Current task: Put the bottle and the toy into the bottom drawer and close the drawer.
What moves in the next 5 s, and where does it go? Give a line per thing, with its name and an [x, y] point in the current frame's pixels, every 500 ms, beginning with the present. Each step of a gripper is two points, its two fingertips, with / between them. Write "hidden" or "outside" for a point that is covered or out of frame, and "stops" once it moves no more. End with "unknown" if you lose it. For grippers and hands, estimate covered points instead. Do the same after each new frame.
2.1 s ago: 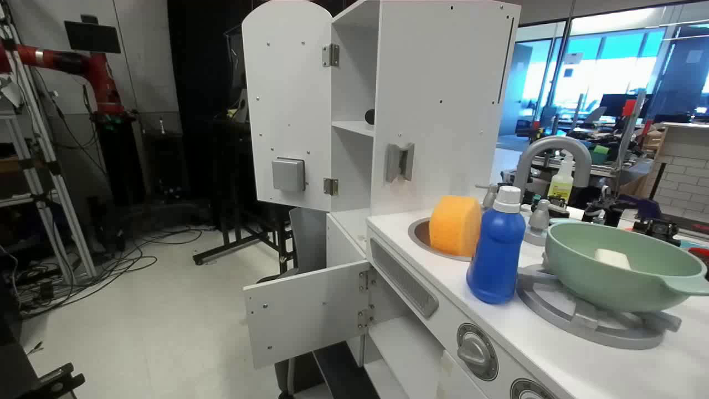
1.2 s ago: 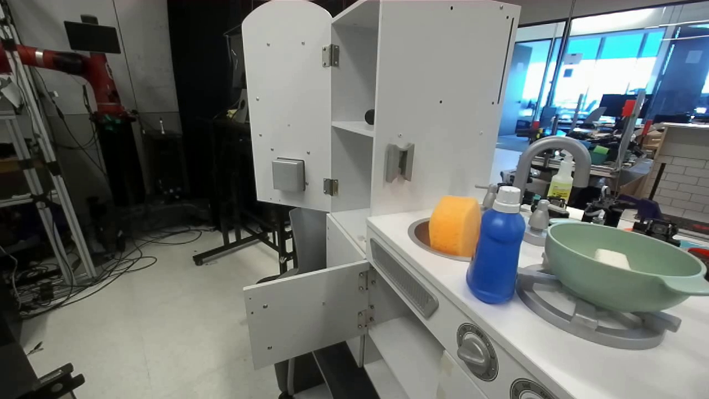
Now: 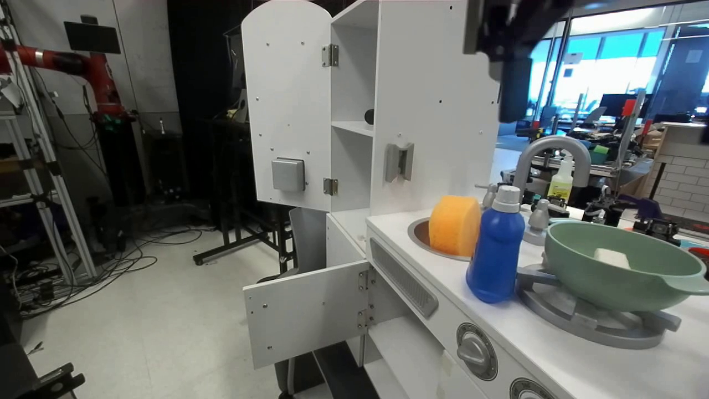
orange and white sushi toy: [609, 268] [609, 268] [609, 268] [609, 268] [609, 268] [609, 268] [609, 268] [606, 268] [604, 267] [644, 183] [690, 85]
gripper: outside/[523, 124] outside/[640, 187] outside/[586, 194] [673, 232]/[557, 208] [670, 260]/[558, 232] [668, 266]/[560, 238] [671, 271]/[563, 244] [653, 274]/[569, 251] [620, 275]/[587, 265] [632, 247]/[597, 239] outside/[677, 87]

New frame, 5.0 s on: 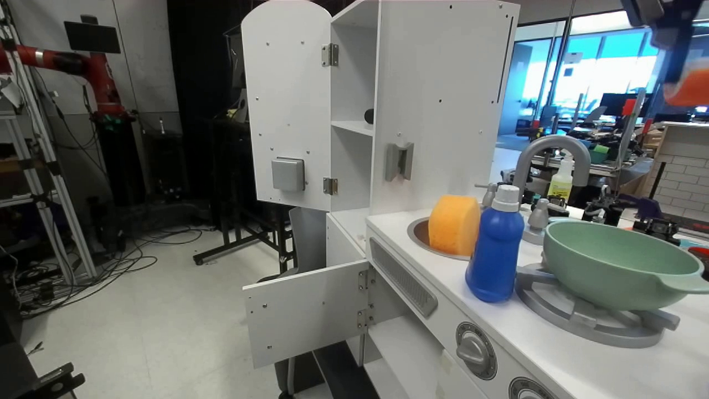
orange and white sushi toy: [690, 85] [552, 91] [415, 96] [312, 158] [252, 269] [220, 351] hidden hidden hidden [403, 381] hidden
gripper: outside/[677, 87] [547, 41]/[514, 41] [416, 84]/[389, 82] [326, 154]/[304, 154] [254, 253]/[234, 255] [271, 365]/[253, 364] [366, 380]/[349, 377] [373, 374]/[359, 372] [385, 373]/[373, 371] [409, 376]/[397, 375] [430, 364]/[419, 364]

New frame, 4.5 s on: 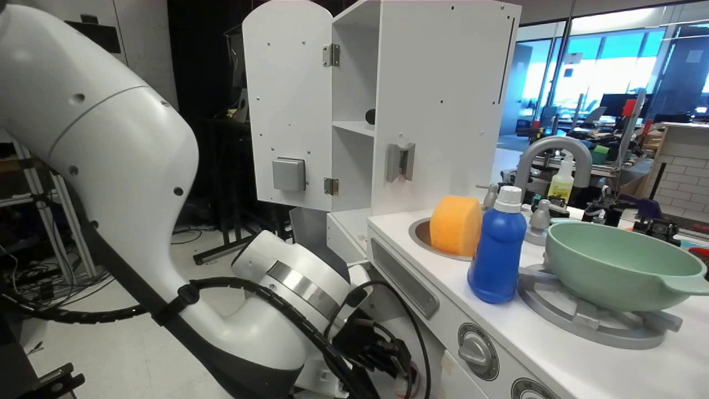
orange and white sushi toy: [403, 381] hidden hidden hidden [432, 376] stops
gripper: [410, 374]/[399, 373] [431, 364]/[419, 364] [443, 364]/[414, 364] [441, 360]/[404, 360] [408, 354]/[370, 355] [381, 365]/[330, 370] [420, 334]/[350, 341] [545, 242]/[441, 255] [575, 192]/[474, 206] [581, 198]/[486, 209] [572, 193]/[485, 204]

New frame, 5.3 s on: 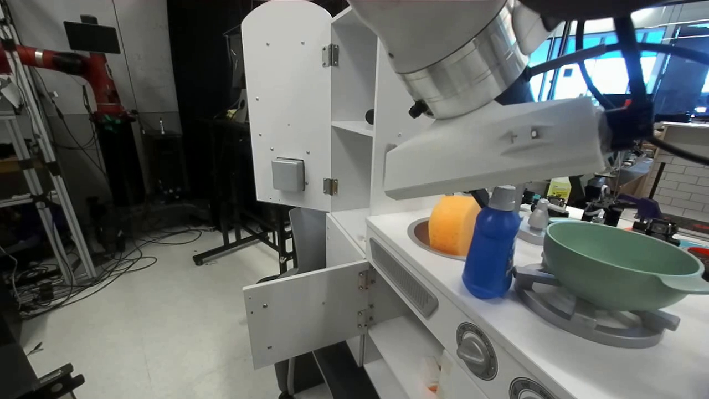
gripper: [572, 191]/[487, 202] [556, 182]/[477, 193] [522, 174]/[448, 184] [532, 183]/[445, 196] [532, 205]/[443, 217] [518, 243]/[435, 252] [517, 265]/[435, 272] [527, 272]/[441, 279] [528, 256]/[445, 266] [527, 240]/[447, 253] [509, 245]/[459, 254]

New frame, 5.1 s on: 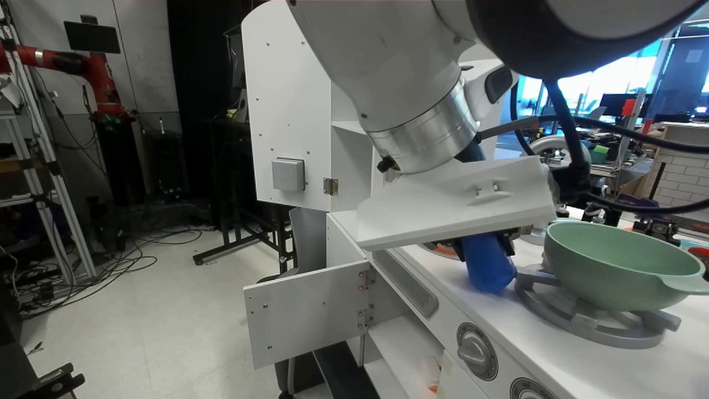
blue bottle with white cap: [482, 245] [482, 236] [417, 258] [347, 282] [291, 309] [321, 347] [351, 385] [364, 369] [378, 359] [395, 357] [412, 354]
gripper: [507, 247]/[463, 254] [503, 240]/[468, 246] [494, 231]/[456, 240] [401, 260]/[366, 269] [308, 309]/[277, 317] [323, 394]/outside [373, 382]/[348, 391] [379, 357]/[359, 364] [397, 348]/[379, 356] [417, 342]/[400, 350] [426, 340]/[410, 348]

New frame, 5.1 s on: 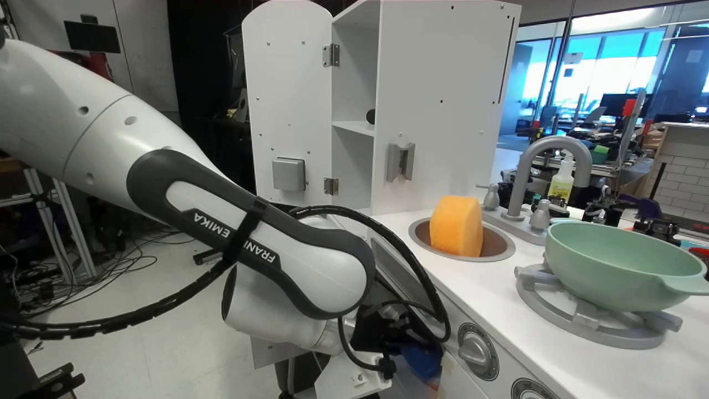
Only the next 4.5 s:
blue bottle with white cap: [414, 354] [415, 347] [417, 344] [417, 339] [414, 335] stops
gripper: [428, 339]/[411, 347] [428, 334]/[413, 342] [431, 330]/[411, 339] [435, 326]/[404, 340] [433, 325]/[402, 339] [400, 333]/[366, 349] [413, 328]/[366, 352] [396, 268]/[352, 298] [343, 240]/[306, 269] [317, 238]/[281, 264]

